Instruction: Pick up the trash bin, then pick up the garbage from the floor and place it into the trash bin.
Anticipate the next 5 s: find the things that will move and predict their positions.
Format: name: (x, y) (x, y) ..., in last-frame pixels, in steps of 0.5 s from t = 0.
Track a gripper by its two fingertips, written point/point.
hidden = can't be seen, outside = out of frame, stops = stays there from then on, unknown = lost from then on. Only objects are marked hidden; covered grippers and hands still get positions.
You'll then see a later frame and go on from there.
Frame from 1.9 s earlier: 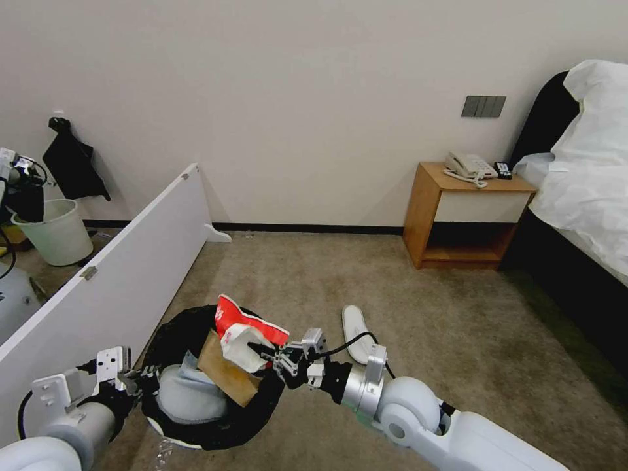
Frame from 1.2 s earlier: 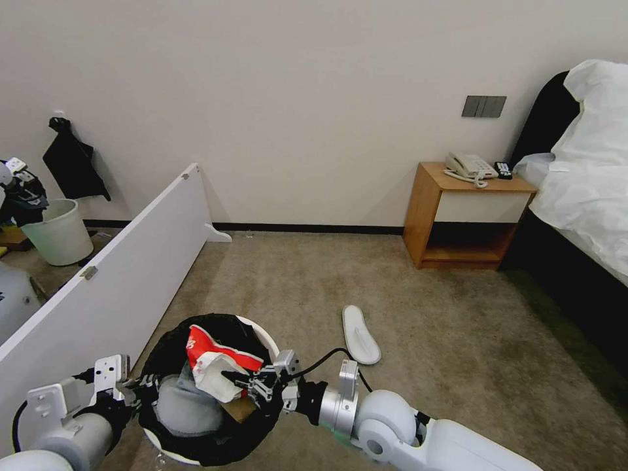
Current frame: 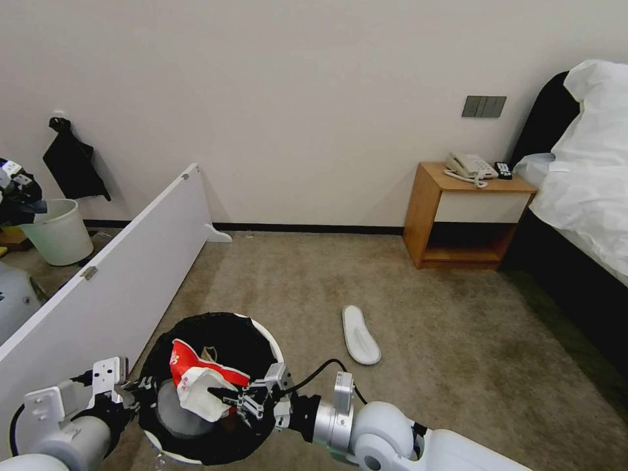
white trash bin with black liner: (211, 389) (212, 392) (214, 394) (212, 401) (211, 410) (212, 415) (212, 410) (211, 398) (209, 394) (216, 386) (220, 380)
red and white paper bag: (205, 381) (209, 383) (212, 386) (217, 392) (215, 402) (213, 408) (217, 403) (217, 392) (214, 389) (222, 381) (226, 376)
left gripper: (165, 392)/(160, 396) (166, 393)/(161, 397) (167, 394)/(162, 398) (165, 406)/(160, 410) (164, 415)/(159, 419) (163, 419)/(158, 423) (162, 415)/(157, 419) (162, 404)/(157, 408) (162, 397)/(157, 401) (171, 388)/(166, 392) (175, 380)/(171, 384)
right gripper: (207, 390)/(210, 388) (210, 392)/(212, 390) (212, 394)/(215, 392) (205, 403)/(222, 385) (196, 403)/(227, 373) (187, 398)/(226, 362) (215, 370)/(245, 319) (378, 303)/(416, 294) (453, 370)/(503, 361) (455, 380)/(506, 374) (454, 383)/(504, 377)

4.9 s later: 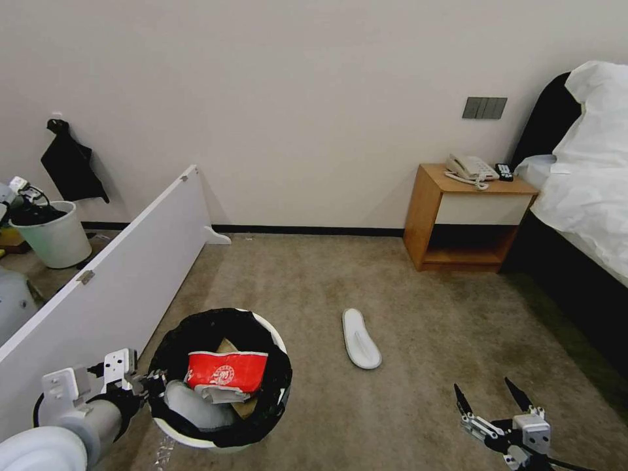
white slipper: (361, 339) (363, 349) (366, 362) (369, 378) (374, 402) (376, 418) stops
right gripper: (454, 383)/(504, 377) (453, 386)/(503, 380) (450, 386)/(500, 381) (450, 385)/(499, 380) (450, 385)/(498, 379) (444, 390)/(490, 383) (424, 395)/(467, 388) (390, 401)/(428, 395) (374, 423)/(406, 417) (367, 428)/(398, 422) (365, 425)/(394, 418)

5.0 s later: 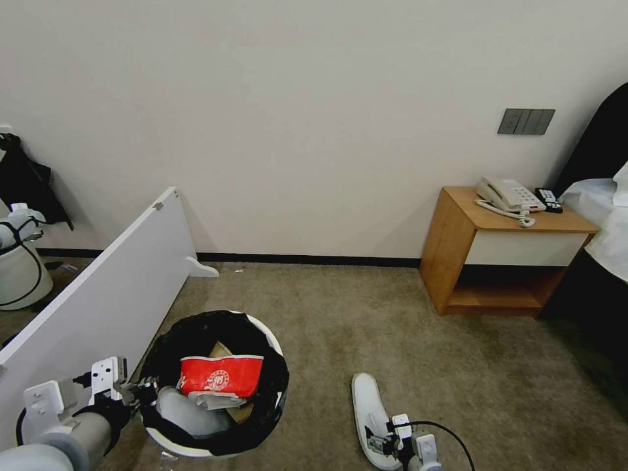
red and white paper bag: (220, 381) (220, 381) (220, 380) (221, 379) (221, 381) (226, 383) (226, 382) (225, 381) (224, 391) (224, 402) (224, 406)
white slipper: (377, 422) (377, 422) (377, 423) (379, 411) (379, 341) (334, 258) (247, 248) (220, 291) (212, 321) (203, 351) (199, 366)
right gripper: (365, 425)/(394, 418) (373, 422)/(388, 419) (381, 423)/(385, 421) (383, 411)/(387, 409) (385, 345)/(389, 344) (346, 267)/(350, 266) (266, 259)/(270, 257) (236, 296)/(240, 294) (226, 326)/(230, 324) (217, 357)/(221, 355) (212, 371)/(216, 369)

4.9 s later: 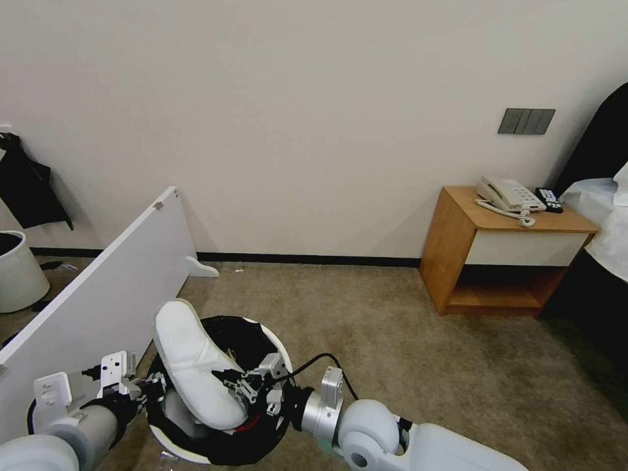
white trash bin with black liner: (219, 391) (218, 386) (218, 385) (217, 386) (217, 385) (218, 384) (218, 383) (218, 382) (217, 378) (216, 373) (218, 372)
right gripper: (211, 372)/(215, 370) (218, 369)/(222, 367) (215, 371)/(228, 361) (208, 380)/(236, 351) (203, 375)/(240, 336) (199, 360)/(238, 319) (197, 352)/(234, 311) (276, 281)/(310, 259) (391, 260)/(436, 258) (462, 290)/(521, 294) (486, 305)/(549, 308)

